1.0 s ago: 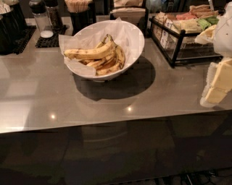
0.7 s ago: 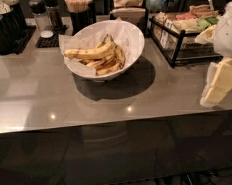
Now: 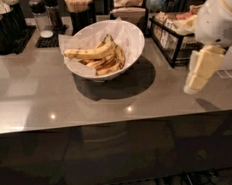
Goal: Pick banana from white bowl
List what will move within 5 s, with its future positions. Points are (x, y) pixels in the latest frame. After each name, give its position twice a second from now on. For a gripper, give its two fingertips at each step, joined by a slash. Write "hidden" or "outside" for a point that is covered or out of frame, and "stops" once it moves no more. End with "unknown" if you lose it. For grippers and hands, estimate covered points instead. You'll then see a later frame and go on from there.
robot gripper: (189, 91)/(174, 30) (153, 75)/(135, 25) (137, 69)/(119, 23) (130, 63)/(113, 18) (117, 53)/(99, 12) (108, 59)/(92, 23) (101, 62)/(89, 33) (97, 63)/(88, 42) (94, 63)/(89, 47) (92, 59)/(88, 47) (92, 59)/(88, 48)

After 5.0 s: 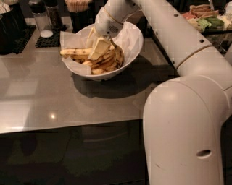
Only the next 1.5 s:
spotted yellow banana: (89, 52) (86, 46) (84, 48) (83, 51)
robot gripper: (92, 59)/(88, 48) (93, 54)/(88, 41) (92, 58)/(86, 41) (91, 63)/(85, 43)

